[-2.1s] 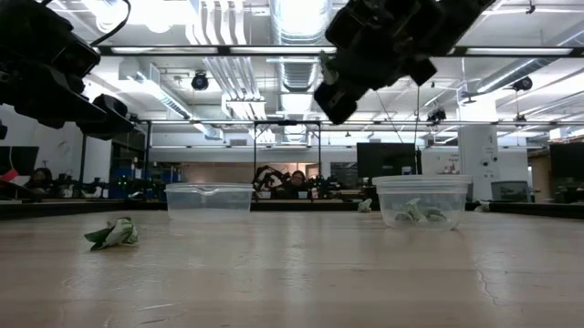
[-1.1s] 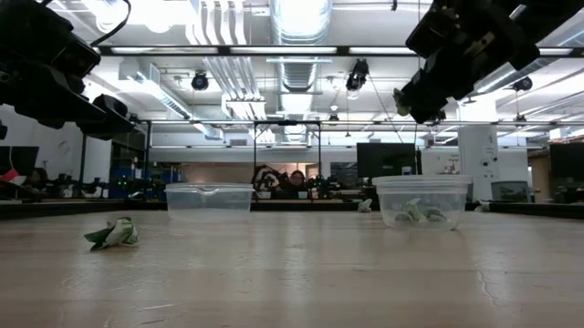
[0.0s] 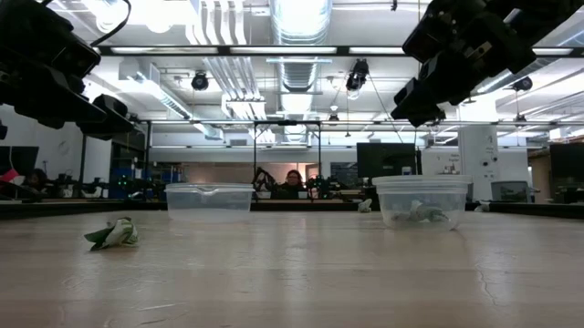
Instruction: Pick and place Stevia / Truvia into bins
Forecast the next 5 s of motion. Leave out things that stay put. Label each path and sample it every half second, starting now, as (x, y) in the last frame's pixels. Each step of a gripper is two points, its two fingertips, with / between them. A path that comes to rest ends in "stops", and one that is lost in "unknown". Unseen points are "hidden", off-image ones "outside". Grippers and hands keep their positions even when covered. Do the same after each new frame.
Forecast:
robot's right gripper: (401, 109)/(393, 116) (384, 132)/(383, 134) (387, 137)/(392, 137) (398, 140)/(404, 139) (442, 152)/(449, 151) (459, 156)/(466, 156) (452, 162)/(459, 161) (427, 141)/(433, 142) (446, 150)/(451, 148) (468, 171)/(472, 167) (471, 181)/(475, 177)

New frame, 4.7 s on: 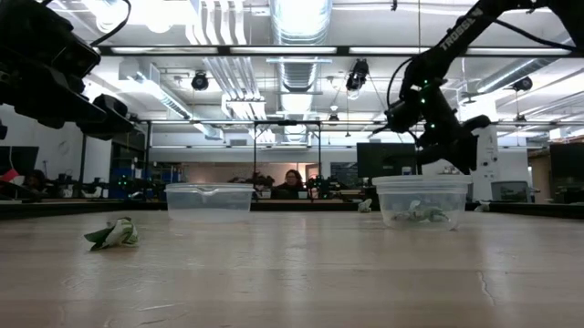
robot's right gripper: (470, 175)/(474, 172) (469, 183)/(475, 178) (467, 189)/(476, 182) (481, 209)/(490, 202) (480, 206)/(487, 201) (473, 207)/(482, 202) (471, 204)/(479, 201) (469, 201)/(477, 198) (444, 206)/(453, 203) (450, 212)/(460, 209) (456, 213)/(466, 209)

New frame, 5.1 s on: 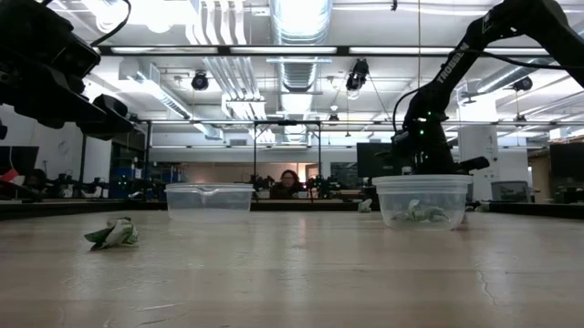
small pale sweetener packet: (464, 210) (452, 199) (440, 189) (392, 164) (334, 135) (286, 137) (240, 138) (215, 153) (215, 197) (222, 216) (222, 216)
robot's right gripper: (455, 213)/(466, 209) (457, 213)/(460, 212) (445, 200)/(445, 200) (402, 162)/(402, 162) (335, 131)/(335, 131) (288, 135)/(288, 135) (244, 131)/(244, 131) (218, 130)/(218, 130) (216, 119)/(215, 128) (236, 132)/(237, 148) (312, 154)/(315, 158)

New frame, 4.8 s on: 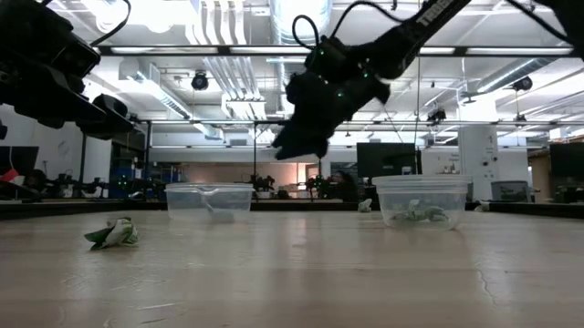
robot's right gripper: (272, 145)/(275, 157) (368, 145)/(371, 146) (417, 156)/(425, 154) (437, 158)/(449, 154) (461, 177)/(474, 170) (465, 194)/(478, 186) (475, 202)/(487, 193) (477, 203)/(486, 197) (484, 206)/(493, 200) (479, 207)/(488, 203) (479, 207)/(488, 203)

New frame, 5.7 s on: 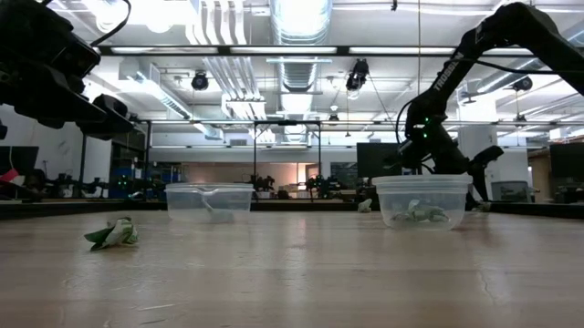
robot's right gripper: (480, 207)/(488, 203) (462, 215)/(470, 212) (468, 211)/(475, 207) (468, 210)/(475, 207) (453, 210)/(459, 206) (456, 199)/(462, 194) (462, 198)/(468, 193) (475, 199)/(480, 195) (477, 194)/(479, 190) (474, 196)/(474, 193) (477, 203)/(476, 201)

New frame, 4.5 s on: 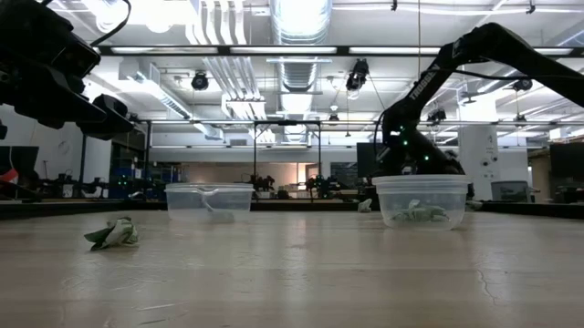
green and white sweetener packet: (473, 206) (473, 206) (473, 206) hidden (455, 200) (431, 184) (396, 157) (391, 132) (406, 116) (407, 120) (408, 124)
robot's right gripper: (474, 196)/(474, 193) (477, 203)/(476, 201) (478, 209)/(476, 206) (480, 209)/(480, 209) (462, 200)/(462, 200) (446, 183)/(446, 183) (401, 167)/(401, 167) (382, 142)/(382, 142) (406, 120)/(406, 120) (426, 123)/(426, 123) (416, 132)/(416, 132)

